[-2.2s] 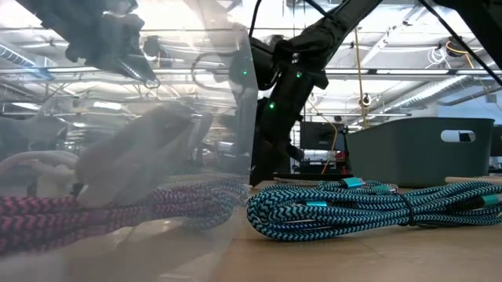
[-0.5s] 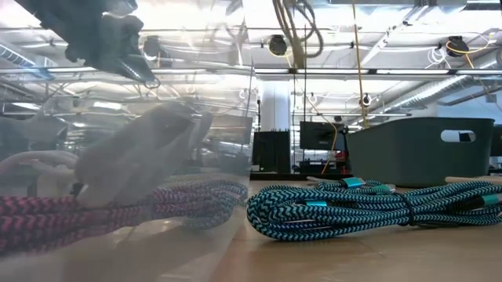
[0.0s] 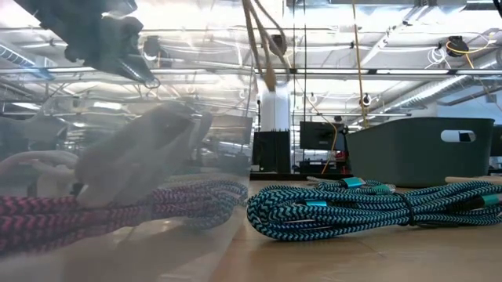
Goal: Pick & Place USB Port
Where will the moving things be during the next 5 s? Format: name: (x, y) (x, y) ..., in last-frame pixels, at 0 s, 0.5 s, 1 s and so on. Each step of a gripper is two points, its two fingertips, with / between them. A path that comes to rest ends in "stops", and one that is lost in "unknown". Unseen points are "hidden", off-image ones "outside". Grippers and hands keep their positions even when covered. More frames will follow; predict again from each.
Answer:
beige bundled cable: (257, 20) (200, 16) (137, 31) (132, 61) (79, 156) stops
pink braided cable: (102, 216) (102, 216) (82, 222) stops
white bundled cable: (114, 157) (114, 157) (133, 157) stops
robot's left gripper: (146, 79)/(154, 79) (146, 79)/(153, 79) (142, 83)/(150, 83) (143, 83)/(150, 83) (142, 83)/(150, 83) (130, 94)/(138, 95) (127, 144)/(135, 146) (128, 168)/(138, 168) (123, 190)/(128, 194) (134, 176)/(135, 177) (158, 136)/(160, 136)
robot's right gripper: outside outside (179, 4)/(179, 4) (182, 12)/(176, 12) outside outside (297, 4)/(299, 4) (337, 41)/(340, 42) (338, 44)/(340, 47) (329, 45)/(331, 48) (307, 71)/(310, 74)

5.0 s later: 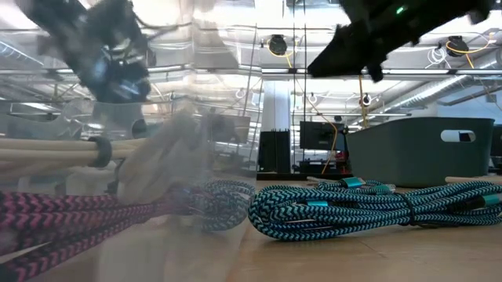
light blue coiled cable: (147, 137) (155, 98) (163, 59) (166, 44) (166, 45) (166, 45) hidden hidden hidden hidden (354, 59)
robot's left gripper: (158, 136)/(160, 136) (169, 90)/(171, 89) (176, 55)/(178, 55) (179, 52)/(181, 51) (179, 54)/(180, 53) (178, 54)/(180, 53) (142, 34)/(152, 33) (140, 28)/(147, 28) (142, 31)/(149, 30) (145, 36)/(151, 35) (146, 37)/(152, 36)
robot's right gripper: (307, 71)/(310, 74) (264, 50)/(271, 66) (259, 28)/(264, 51) (224, 15)/(229, 41) (209, 16)/(215, 42) (212, 36)/(213, 41) (225, 2)/(226, 5) outside outside (366, 3)/(366, 5) (365, 38)/(364, 41)

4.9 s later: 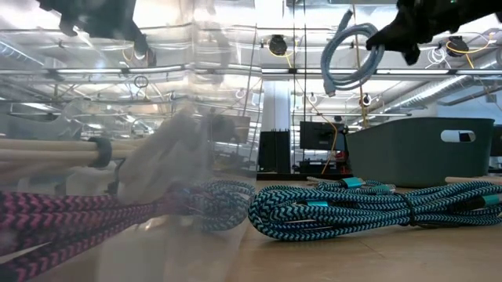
light blue coiled cable: (352, 55) (364, 74) (375, 92) (385, 104) (398, 112) hidden hidden hidden hidden hidden hidden
robot's right gripper: (365, 40)/(365, 42) (371, 43)/(370, 46) (383, 68)/(384, 70) (393, 82)/(394, 84) (400, 90)/(402, 91) (401, 107)/(403, 109) (410, 116)/(418, 121) (404, 109)/(414, 117) (408, 112)/(418, 121) (418, 114)/(429, 123) (407, 84)/(416, 92)

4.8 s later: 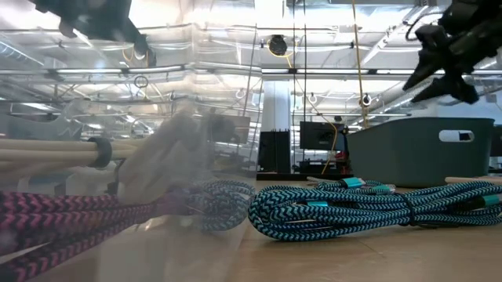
robot's right gripper: (400, 82)/(407, 92) (428, 101)/(440, 105) (440, 118)/(442, 119) (432, 123)/(432, 123) (434, 133)/(434, 133) (438, 147)/(438, 147) (414, 129)/(414, 129) (386, 105)/(386, 105) (357, 67)/(357, 68) (327, 56)/(327, 58) (338, 136)/(340, 139)

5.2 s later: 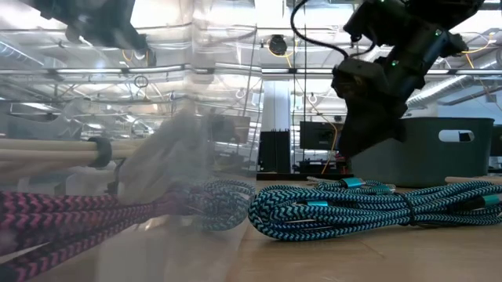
gray braided cable: (345, 184) (346, 184) (332, 178) (299, 139) (277, 94) (280, 22) (260, 1) (208, 0) (187, 2) (181, 3) (179, 3)
robot's left gripper: (151, 46)/(156, 45) (150, 47)/(156, 46) (150, 47)/(156, 46) (150, 60)/(156, 59) (190, 63)/(193, 60) outside outside outside outside outside outside
robot's right gripper: (339, 144)/(345, 150) (334, 166)/(344, 172) (337, 175)/(340, 177) (280, 113)/(280, 113) (272, 86)/(272, 87) outside outside outside outside outside outside

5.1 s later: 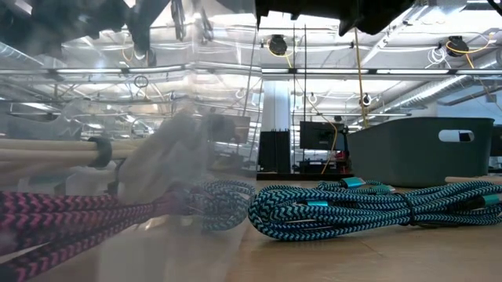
gray braided cable: (179, 3) (173, 9) (163, 16) (163, 16) (162, 17) (159, 32) (166, 35) (160, 45) (140, 58) (129, 50) (112, 55)
robot's left gripper: outside outside outside outside outside outside outside outside (137, 2)/(133, 2) outside outside
robot's right gripper: outside outside outside outside outside outside outside outside outside outside outside/(269, 4)

